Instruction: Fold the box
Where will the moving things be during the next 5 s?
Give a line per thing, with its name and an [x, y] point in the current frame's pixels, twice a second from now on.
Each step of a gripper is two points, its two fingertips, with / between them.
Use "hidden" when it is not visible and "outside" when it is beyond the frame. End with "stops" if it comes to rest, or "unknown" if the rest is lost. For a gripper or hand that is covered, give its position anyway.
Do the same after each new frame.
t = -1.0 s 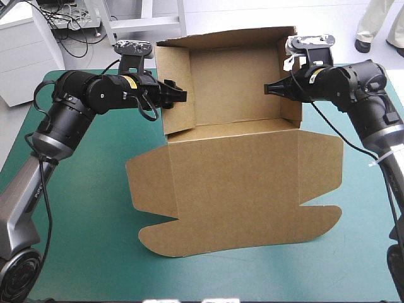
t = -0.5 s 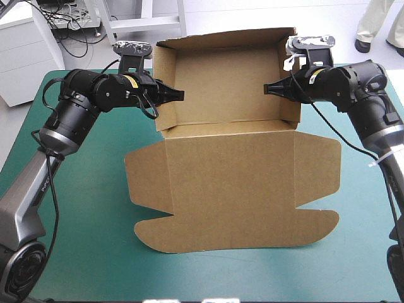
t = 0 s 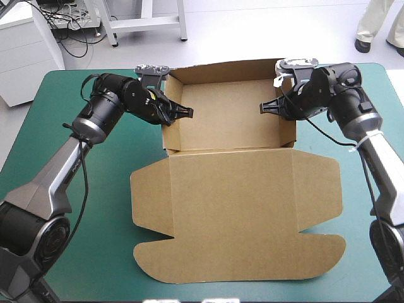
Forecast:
brown cardboard box with open lid: [235, 178] [231, 194] [230, 204] [230, 205] [230, 205] [230, 205] [230, 205] [230, 205] [230, 205] [247, 197] [297, 168]
left gripper: [174, 116]/[170, 116] [173, 133]/[168, 133] [174, 146]/[169, 145] [179, 152]/[164, 149] [172, 162]/[151, 153] [147, 176]/[130, 162] [122, 191]/[110, 170] [102, 229]/[94, 203] [90, 258]/[83, 227] [88, 258]/[82, 227] [84, 257]/[77, 224]
right gripper: [283, 112]/[288, 112] [277, 130]/[281, 130] [275, 144]/[279, 143] [265, 148]/[283, 146] [259, 148]/[287, 144] [259, 143]/[290, 138] [260, 139]/[292, 133] [259, 142]/[288, 137] [265, 145]/[275, 143] [277, 131]/[282, 129] [330, 105]/[335, 104]

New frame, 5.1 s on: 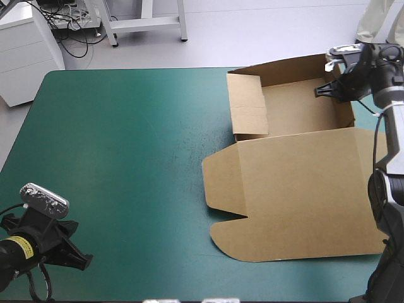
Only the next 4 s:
brown cardboard box with open lid: [304, 164] [329, 170] [354, 176] [352, 182] stops
left gripper: [84, 256]/[76, 224] [84, 256]/[76, 224] [84, 256]/[76, 224] [84, 256]/[76, 224] [84, 256]/[76, 224] [92, 259]/[85, 227] [101, 261]/[94, 229] [106, 268]/[98, 238] [108, 272]/[101, 242]
right gripper: [338, 102]/[343, 100] outside outside [397, 121]/[403, 126] outside outside [318, 255]/[326, 225] [318, 270]/[326, 235] [316, 275]/[324, 240]

